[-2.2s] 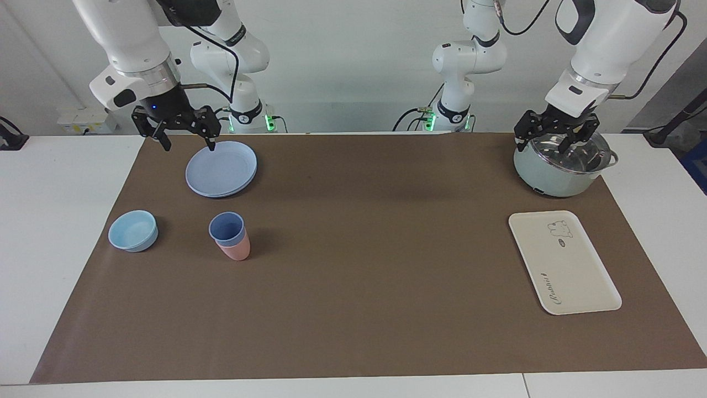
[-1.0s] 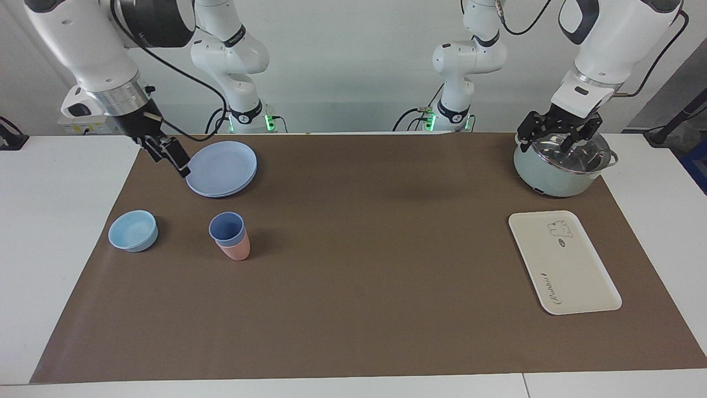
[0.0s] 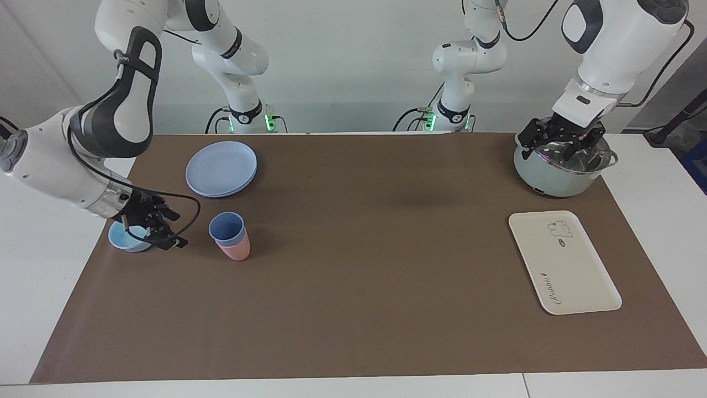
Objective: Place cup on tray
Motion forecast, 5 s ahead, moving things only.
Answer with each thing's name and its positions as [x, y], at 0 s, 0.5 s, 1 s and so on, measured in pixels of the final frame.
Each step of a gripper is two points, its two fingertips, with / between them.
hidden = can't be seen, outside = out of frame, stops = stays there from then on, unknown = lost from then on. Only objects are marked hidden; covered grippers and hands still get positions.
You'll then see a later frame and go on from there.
blue cup: [229, 233] [229, 233] [229, 233] [229, 233] [231, 233] [243, 229] [287, 212] [344, 195] [364, 190] [372, 188] [372, 185]
pink cup: [232, 241] [232, 241] [232, 241] [232, 241] [234, 241] [245, 238] [287, 223] [341, 208] [361, 204] [367, 202] [368, 202]
robot's left gripper: [527, 156]/[565, 157] [526, 156]/[565, 157] [525, 156]/[563, 157] [525, 156]/[563, 157] [524, 156]/[562, 157] [524, 155]/[562, 157] [507, 153]/[543, 155] [410, 157]/[442, 154] [380, 165]/[405, 164] [380, 179]/[399, 178] [387, 180]/[388, 180]
robot's right gripper: [178, 220]/[185, 244] [193, 237]/[197, 263] [212, 242]/[215, 268] [223, 237]/[225, 262] [235, 236]/[236, 261] [257, 232]/[259, 253] [293, 217]/[298, 237] [343, 204]/[346, 225] [367, 198]/[370, 219] stops

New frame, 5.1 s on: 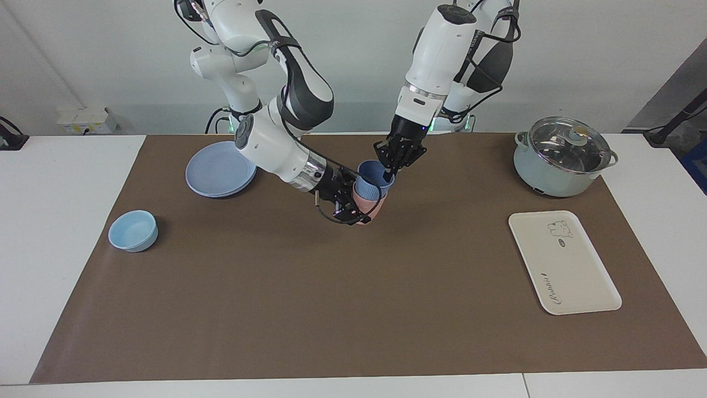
blue cup: [372, 185] [419, 160] [494, 173] [549, 223] [558, 239] stops
pink cup: [368, 202] [356, 207] [319, 220] [261, 238] [230, 244] [219, 243] [213, 242] stops
robot's left gripper: [388, 179]/[389, 178] [426, 139]/[428, 139] [537, 169]/[538, 169] [583, 227]/[584, 227] [575, 235]/[576, 235] [574, 235]/[582, 234] [568, 212]/[603, 215] [517, 175]/[554, 180] [513, 137]/[552, 141] [516, 140]/[555, 144] [522, 142]/[561, 145]
robot's right gripper: [367, 199]/[369, 221] [362, 203]/[362, 225] [316, 222]/[308, 247] [265, 235]/[256, 260] [238, 241]/[230, 264] [225, 240]/[217, 262] [226, 239]/[218, 262] [214, 236]/[205, 262] [187, 230]/[184, 252] [165, 209]/[181, 223] [183, 191]/[212, 197]

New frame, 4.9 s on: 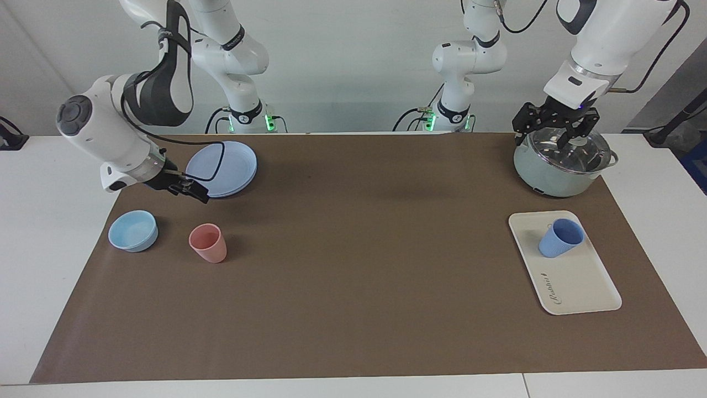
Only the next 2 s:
robot's right gripper: [179, 193]/[206, 201] [197, 177]/[231, 180] [170, 156]/[208, 160] [156, 131]/[197, 135] [158, 134]/[199, 138]

